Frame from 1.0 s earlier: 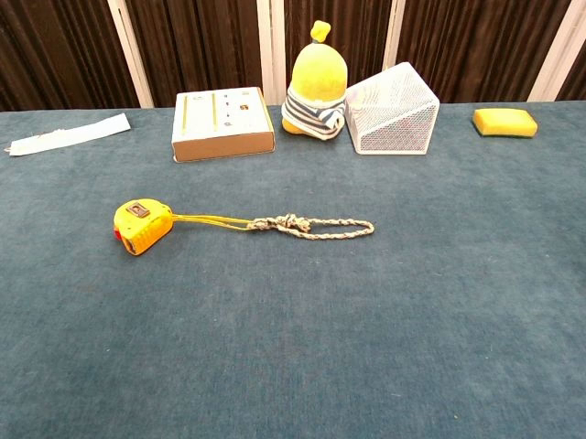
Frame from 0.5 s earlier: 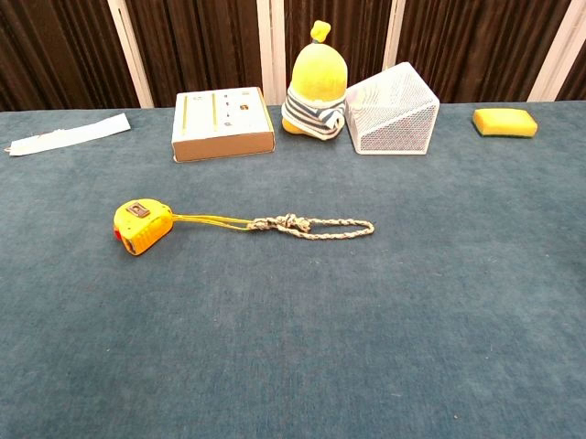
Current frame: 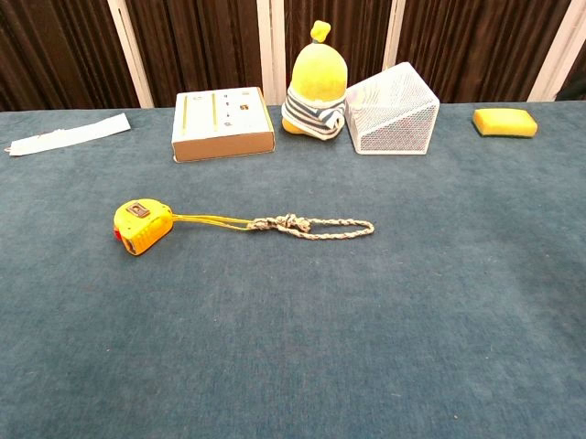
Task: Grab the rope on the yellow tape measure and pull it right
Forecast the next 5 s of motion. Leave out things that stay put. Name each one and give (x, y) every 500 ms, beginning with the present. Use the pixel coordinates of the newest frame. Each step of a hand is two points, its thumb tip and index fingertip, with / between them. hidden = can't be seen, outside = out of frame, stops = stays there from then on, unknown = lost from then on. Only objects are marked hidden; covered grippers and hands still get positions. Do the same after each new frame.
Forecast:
yellow tape measure: (143, 225) (143, 225) (143, 225) (143, 225) (143, 225) (143, 225) (143, 225) (143, 225) (164, 226) (215, 226) (293, 225)
braided rope loop: (309, 227) (309, 227) (309, 227) (309, 227) (309, 227) (309, 227) (309, 227) (310, 225) (334, 212) (387, 197) (465, 175)
five-fingered robot hand: outside (460, 191)/(449, 169) (411, 223)/(407, 207) (387, 233)/(385, 224) (375, 236)/(374, 227) (367, 236)/(366, 229) (364, 236)/(362, 230) (366, 229)/(365, 225) (404, 208)/(402, 202) (467, 183)/(465, 178) (513, 168)/(511, 163)

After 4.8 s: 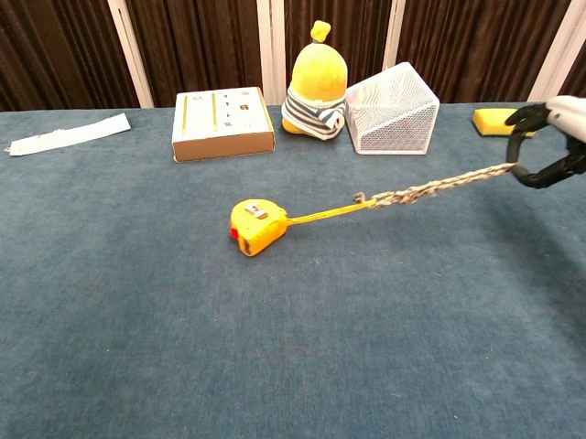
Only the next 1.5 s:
yellow tape measure: (258, 226) (344, 223) (422, 217) (484, 212)
braided rope loop: (430, 187) (517, 157) (553, 159) (581, 160)

